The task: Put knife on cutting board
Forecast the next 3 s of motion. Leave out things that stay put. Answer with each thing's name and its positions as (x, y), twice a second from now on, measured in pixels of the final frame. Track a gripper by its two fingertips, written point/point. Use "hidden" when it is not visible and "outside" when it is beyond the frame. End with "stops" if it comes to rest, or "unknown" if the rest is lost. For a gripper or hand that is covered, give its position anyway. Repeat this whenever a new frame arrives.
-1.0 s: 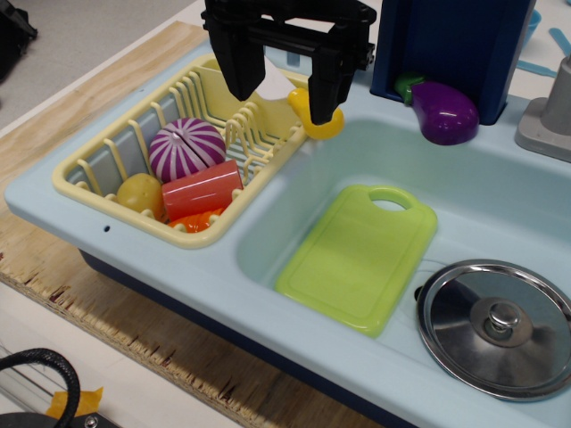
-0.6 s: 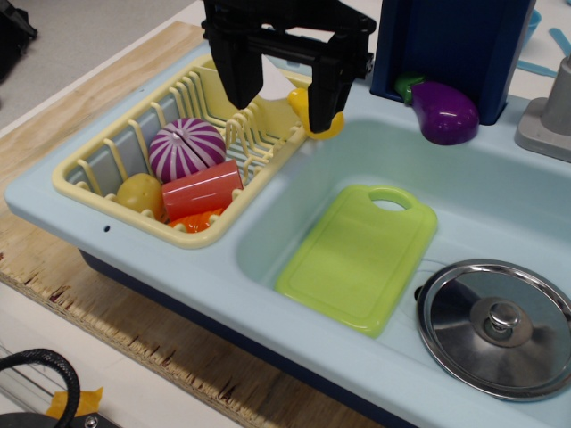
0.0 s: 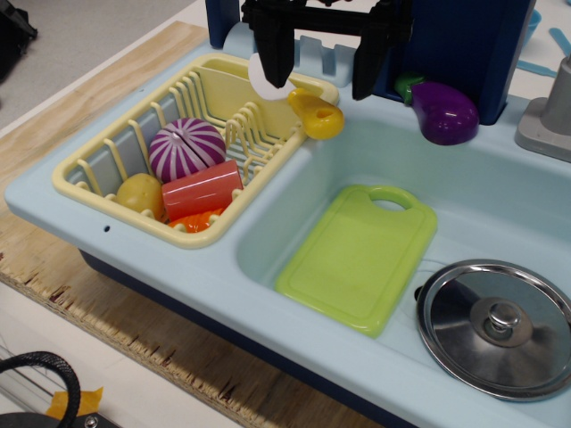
toy knife with yellow handle: (296, 97) (296, 97) (296, 97) (307, 116) (318, 136) (332, 207) (366, 244)
black robot gripper: (278, 86)/(360, 98) (287, 96)/(369, 102) (280, 111)/(360, 117) (285, 148)/(355, 151) (291, 184)/(350, 185) (302, 262)/(367, 264) (336, 294)/(398, 300)

